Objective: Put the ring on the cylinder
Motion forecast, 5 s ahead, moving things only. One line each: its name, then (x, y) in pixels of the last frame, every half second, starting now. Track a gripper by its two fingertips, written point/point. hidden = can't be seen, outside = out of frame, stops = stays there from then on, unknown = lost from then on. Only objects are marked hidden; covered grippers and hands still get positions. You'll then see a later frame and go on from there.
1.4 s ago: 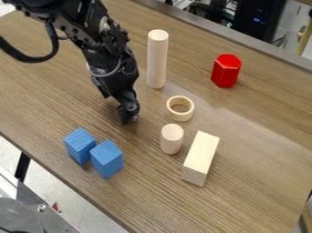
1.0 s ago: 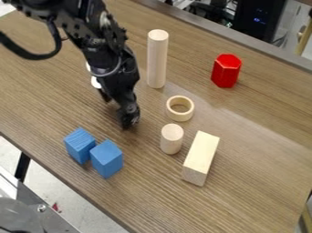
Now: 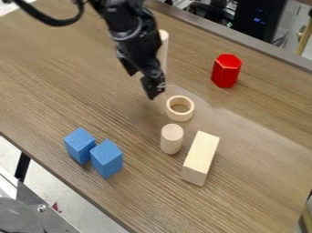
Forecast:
wooden ring: (180, 108) (180, 108) (180, 108) (180, 107) (180, 106) (184, 90) (190, 64) (179, 44) (167, 24) (160, 22) (156, 32)
black robot gripper: (151, 98)/(132, 75) (167, 107)/(145, 85) (182, 115)/(160, 92) (186, 116)/(166, 93) (191, 116)/(172, 95) (198, 101)/(179, 79) (206, 75)/(186, 51) (194, 54)/(173, 32) (182, 34)/(161, 12) (175, 32)/(154, 11) (170, 42)/(150, 21)

